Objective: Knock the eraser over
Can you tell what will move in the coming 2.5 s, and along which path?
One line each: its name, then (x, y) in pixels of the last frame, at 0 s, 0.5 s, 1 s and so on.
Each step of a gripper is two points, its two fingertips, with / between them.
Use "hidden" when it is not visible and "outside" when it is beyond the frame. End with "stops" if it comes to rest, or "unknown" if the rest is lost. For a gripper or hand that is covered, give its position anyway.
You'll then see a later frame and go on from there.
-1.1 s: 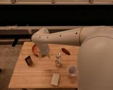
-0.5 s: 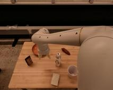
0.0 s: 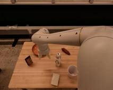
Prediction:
robot's right gripper: (39, 60)/(50, 58) (39, 60)/(50, 59) (39, 60)/(50, 58) (31, 58)/(42, 56) (22, 55)/(33, 51) (23, 56)/(33, 52)

